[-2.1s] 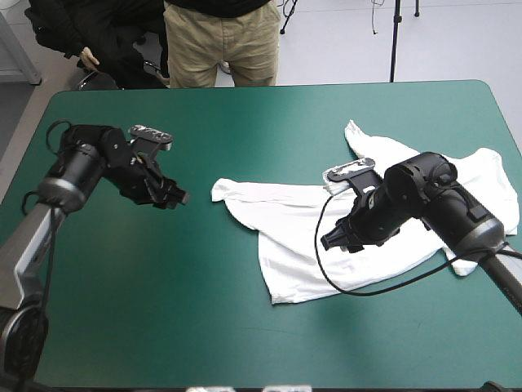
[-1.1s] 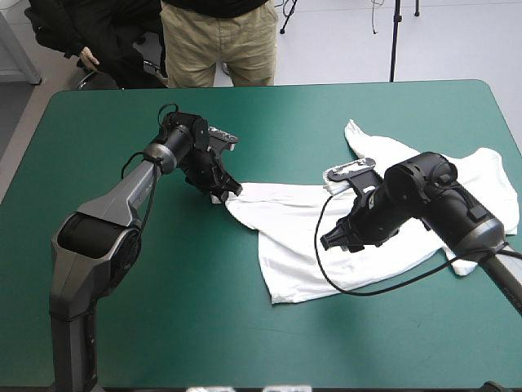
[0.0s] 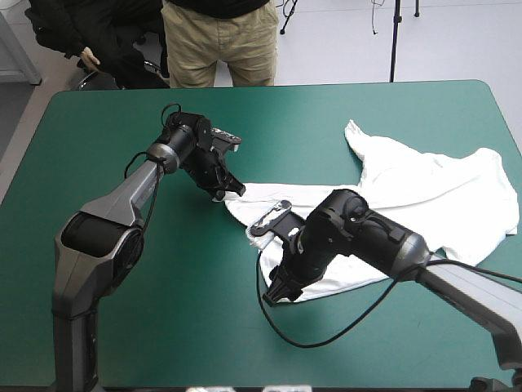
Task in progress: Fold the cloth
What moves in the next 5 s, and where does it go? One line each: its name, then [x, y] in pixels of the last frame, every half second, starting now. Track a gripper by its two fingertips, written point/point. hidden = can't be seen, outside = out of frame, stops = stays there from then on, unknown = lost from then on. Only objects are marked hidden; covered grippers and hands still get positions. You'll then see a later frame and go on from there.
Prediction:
white T-shirt: [378, 212] [378, 212] [378, 212] [367, 202] [350, 184] [274, 120] [261, 128] [263, 150] [262, 81] [270, 58] [278, 115]
left gripper: [220, 199]/[218, 199] [220, 199]/[218, 199] [220, 199]/[218, 199] [202, 169]/[200, 170] [171, 118]/[169, 121] [78, 30]/[76, 34] outside outside outside outside [184, 127]/[184, 131]
right gripper: [272, 285]/[292, 300] [265, 297]/[278, 305] [274, 299]/[280, 302] [312, 242]/[315, 245] [365, 151]/[368, 155] [436, 26]/[440, 30] outside outside outside outside [363, 103]/[364, 107]

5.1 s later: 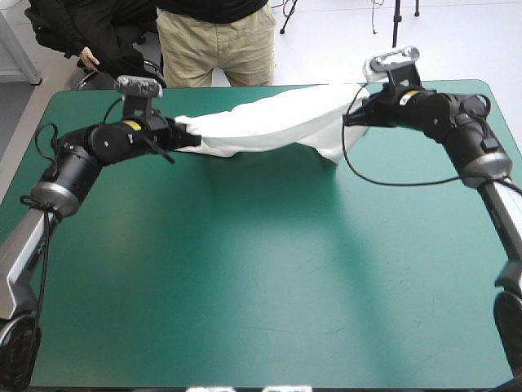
white T-shirt: [279, 121] [284, 170] [286, 218] [285, 248] stops
left gripper: [184, 127]/[184, 131] [180, 234]/[179, 238] [167, 317]/[166, 320] [162, 341]/[150, 350] [168, 270]/[157, 292] [180, 236]/[171, 255] [194, 215]/[186, 227] [208, 213]/[202, 222] [205, 219]/[202, 222] stops
right gripper: [363, 103]/[364, 107] [378, 218]/[379, 222] [387, 302]/[388, 306] [390, 320]/[398, 348] [405, 258]/[412, 292] [405, 229]/[412, 263] [402, 213]/[409, 247] [400, 209]/[408, 243] [396, 205]/[404, 237] [379, 201]/[386, 224] [360, 198]/[364, 209]

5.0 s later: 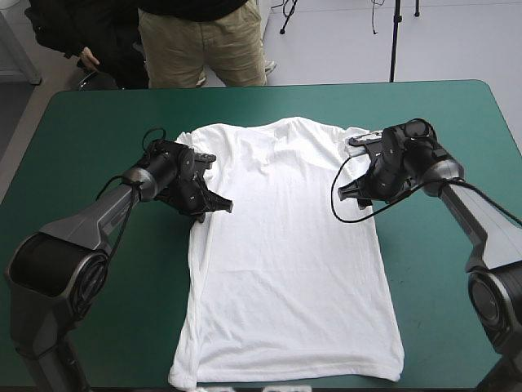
white T-shirt: [285, 252] [287, 247] [289, 241] [288, 221] [282, 160] [284, 144] [286, 164] [288, 184] [288, 209] [288, 225] [288, 227]
left gripper: [203, 220]/[201, 221] [202, 203]/[200, 205] [201, 187]/[199, 189] [193, 155]/[190, 157] [168, 87]/[166, 89] [170, 81]/[168, 83] [176, 142]/[173, 144] [182, 203]/[179, 205] [182, 254]/[179, 256] [185, 277]/[177, 280] [174, 246]/[163, 261]
right gripper: [359, 198]/[363, 208] [362, 188]/[366, 196] [365, 179]/[368, 183] [369, 153]/[372, 156] [375, 88]/[376, 91] [377, 82]/[379, 85] [381, 144]/[383, 147] [384, 206]/[386, 208] [387, 256]/[389, 257] [383, 270]/[388, 277] [390, 229]/[399, 250]

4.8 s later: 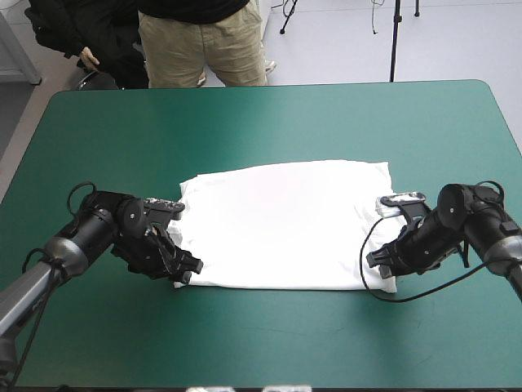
left gripper: [190, 279]/[179, 283] [157, 212]/[148, 239] [156, 212]/[150, 226] [170, 219]/[166, 232] [191, 224]/[187, 234] [218, 226]/[215, 232] [242, 226]/[237, 229] [229, 214]/[220, 217] [204, 205]/[194, 209] [204, 235]/[194, 239] [203, 264]/[194, 268]
right gripper: [378, 265]/[385, 278] [403, 192]/[413, 222] [405, 185]/[415, 217] [406, 185]/[416, 217] [407, 185]/[417, 217] [407, 185]/[418, 217] [408, 185]/[418, 216] [407, 184]/[417, 215] [405, 184]/[413, 214] stops

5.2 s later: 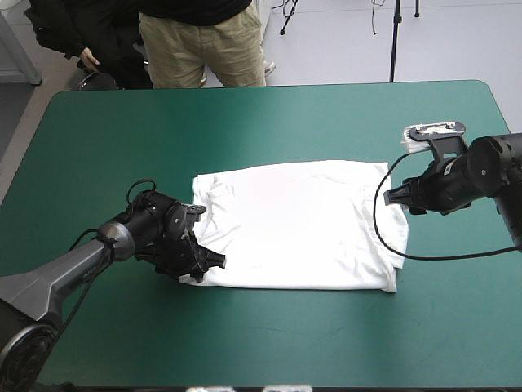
white T-shirt: [294, 227] [294, 227] [294, 227] [294, 227] [294, 227] [294, 214] [296, 196] [298, 186] stops
left gripper: [203, 278]/[194, 282] [200, 279]/[197, 281] [199, 279]/[197, 281] [199, 279]/[197, 281] [198, 279]/[196, 281] [196, 247]/[194, 248] [196, 194]/[194, 196] [202, 157]/[196, 158] [212, 147]/[199, 148] [237, 149]/[220, 150] [269, 166]/[258, 166]
right gripper: [404, 183]/[411, 213] [370, 204]/[381, 234] [377, 258]/[386, 280] [379, 275]/[385, 289] [378, 286]/[382, 292] [382, 258]/[385, 261] [380, 206]/[383, 209] [370, 172]/[378, 174] [363, 167]/[380, 170] [375, 153]/[400, 157] [392, 145]/[417, 149]

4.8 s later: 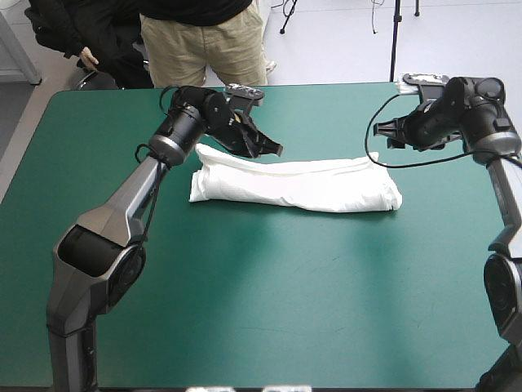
white T-shirt: [298, 184] [298, 184] [298, 184] [298, 184] [296, 184] [286, 180] [275, 175] [264, 171] [256, 175] [248, 179] [244, 181]
left gripper: [259, 155]/[244, 156] [290, 186]/[284, 187] [294, 192]/[290, 193] [294, 192]/[290, 193] [294, 192]/[290, 193] [264, 203]/[260, 204] [232, 215]/[228, 216] [200, 226]/[196, 229] [180, 253]/[176, 259] [161, 281]/[158, 290] [152, 291]/[149, 302]
right gripper: [390, 145]/[416, 149] [395, 147]/[419, 152] [390, 157]/[399, 165] [377, 171]/[376, 184] [365, 180]/[363, 187] [344, 170]/[342, 177] [321, 159]/[320, 165] [299, 148]/[298, 154] [275, 150]/[279, 155] [251, 152]/[261, 157] [263, 162]/[276, 163]

